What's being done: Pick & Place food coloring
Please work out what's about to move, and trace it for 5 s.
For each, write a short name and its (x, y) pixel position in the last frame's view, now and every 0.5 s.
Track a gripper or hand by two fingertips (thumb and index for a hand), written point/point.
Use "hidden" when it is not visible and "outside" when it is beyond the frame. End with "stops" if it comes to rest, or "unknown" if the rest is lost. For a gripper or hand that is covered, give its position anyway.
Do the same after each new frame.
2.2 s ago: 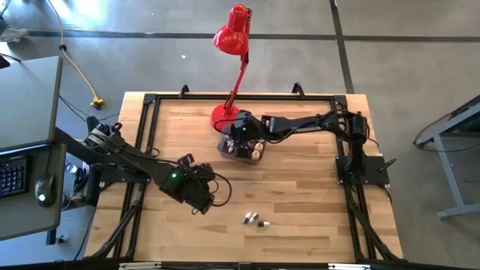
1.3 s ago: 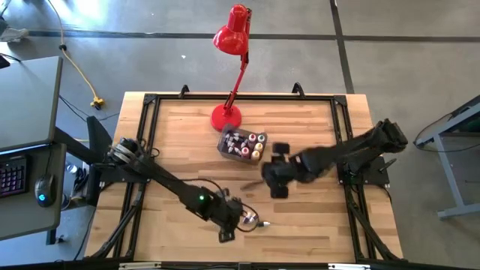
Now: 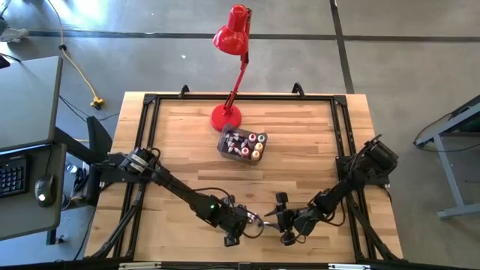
robot's left gripper: (239, 219)/(240, 226) (241, 217)/(242, 226) (247, 210)/(250, 219) (245, 201)/(247, 211) (246, 201)/(247, 211) (251, 198)/(249, 207) (252, 205)/(247, 213) (253, 206)/(248, 214) (252, 205)/(246, 212) (253, 203)/(245, 208) (249, 202)/(244, 206)

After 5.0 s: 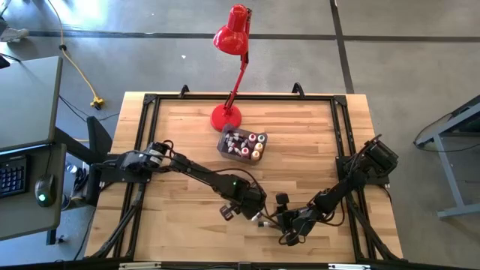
robot's left gripper: (249, 202)/(244, 206) (250, 199)/(248, 203) (249, 200)/(248, 201) (242, 195)/(242, 196) (228, 160)/(228, 162) (227, 138)/(228, 142) (227, 140)/(228, 146) (227, 160)/(229, 167) (252, 197)/(254, 204) (249, 200)/(251, 207) (249, 201)/(251, 208)

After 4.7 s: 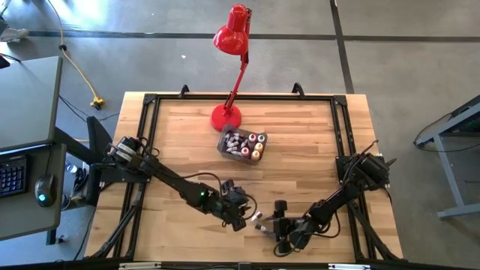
small white-capped food coloring bottle: (261, 227) (261, 225) (254, 193) (240, 141) (236, 140) stops
robot's left gripper: (249, 201)/(251, 208) (250, 200)/(251, 207) (241, 186)/(243, 194) (223, 148)/(226, 156) (215, 137)/(219, 144) (215, 143)/(219, 150) (218, 178)/(220, 185) (244, 206)/(246, 212) (252, 213)/(253, 220) stops
robot's right gripper: (263, 231)/(263, 220) (262, 226)/(262, 221) (258, 220)/(258, 216) (239, 150)/(240, 146) (238, 138)/(239, 134) (239, 138)/(239, 130) (253, 158)/(253, 149) (279, 201)/(278, 192) (268, 214)/(267, 209) (261, 217)/(260, 210) (261, 217)/(259, 210)

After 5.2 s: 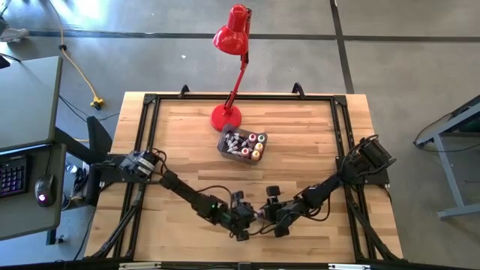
small purple food coloring bottle: (258, 215) (259, 213) (252, 200) (245, 175) (240, 149) (237, 145) stops
robot's left gripper: (255, 210)/(256, 217) (255, 211)/(256, 214) (252, 205)/(252, 207) (234, 155)/(234, 157) (230, 131)/(233, 136) (225, 134)/(227, 140) (201, 106)/(206, 114) (196, 138)/(200, 144) (194, 147)/(196, 154) (187, 146)/(188, 153) (188, 149)/(189, 156)
robot's right gripper: (261, 217)/(259, 210) (258, 215)/(258, 208) (262, 212)/(261, 204) (277, 194)/(277, 185) (279, 200)/(279, 191) (280, 197)/(280, 189) (301, 180)/(301, 171) (312, 164)/(312, 156) (319, 157)/(319, 149) (317, 157)/(317, 150) (316, 159)/(316, 152)

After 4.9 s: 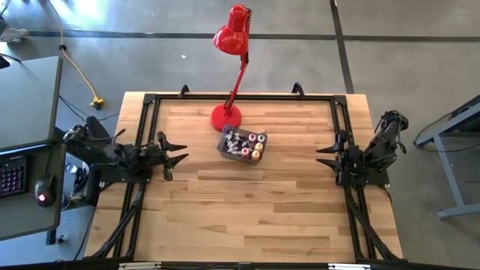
human hand: outside outside outside outside outside outside outside outside (10, 211)/(29, 197) (37, 181)/(50, 187) (41, 183)/(55, 187)

